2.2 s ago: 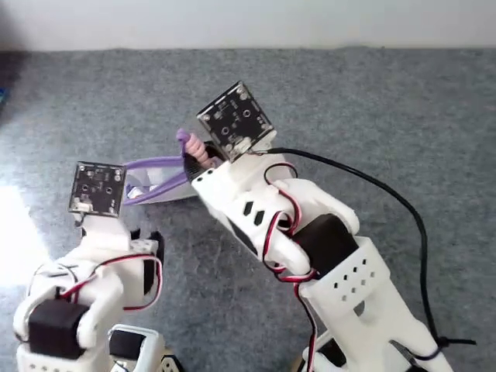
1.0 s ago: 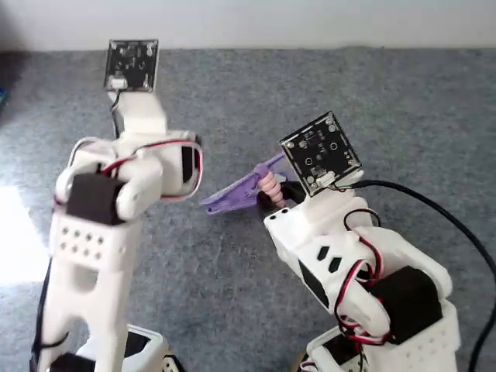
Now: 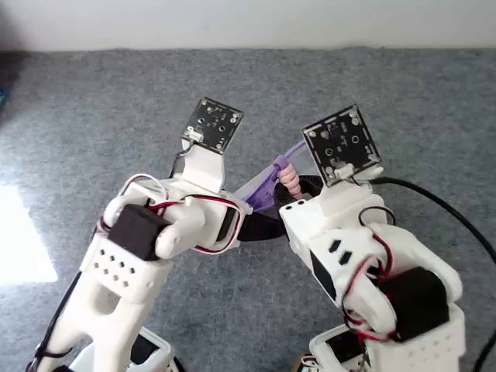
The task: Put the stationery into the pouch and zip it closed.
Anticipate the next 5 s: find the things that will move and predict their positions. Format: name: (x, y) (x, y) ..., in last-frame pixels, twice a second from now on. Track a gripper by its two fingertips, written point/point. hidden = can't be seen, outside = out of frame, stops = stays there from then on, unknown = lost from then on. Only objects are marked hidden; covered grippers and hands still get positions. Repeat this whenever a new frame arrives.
clear pouch with purple trim: (280, 177) (283, 167) (274, 165) (256, 177) (234, 216) (260, 190) (267, 188) (250, 198) (239, 204) (232, 213) (228, 219)
left gripper: (234, 197)/(284, 229) (247, 189)/(292, 207) (256, 179)/(277, 185) (239, 174)/(260, 177) (224, 188)/(242, 191) (224, 186)/(258, 202) (220, 181)/(264, 201) (213, 180)/(242, 190) (208, 185)/(227, 188) (202, 192)/(222, 194) (197, 199)/(217, 201)
right gripper: (279, 183)/(295, 176) (295, 183)/(313, 177) (294, 176)/(312, 170) (299, 135)/(316, 128) (292, 124)/(310, 116) (286, 123)/(304, 112) (271, 151)/(290, 141) (264, 176)/(282, 166) (267, 169)/(284, 160) (273, 151)/(288, 143) (282, 136)/(296, 128)

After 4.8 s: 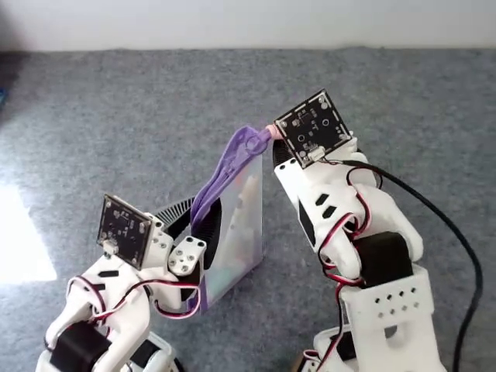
clear pouch with purple trim: (229, 219) (227, 219) (238, 206) (266, 175) (276, 198) stops
left gripper: (199, 196)/(219, 198) (193, 204)/(213, 206) (164, 203)/(196, 203) (99, 188)/(166, 186) (92, 221)/(155, 212) (112, 230)/(157, 223) (132, 240)/(160, 235) (152, 250)/(162, 247) stops
right gripper: (276, 140)/(291, 133) (290, 129)/(304, 122) (311, 128)/(324, 122) (341, 143)/(353, 138) (335, 195)/(363, 190) (332, 213)/(355, 209) (329, 231)/(348, 229) (325, 250)/(341, 248) (327, 272)/(339, 270) stops

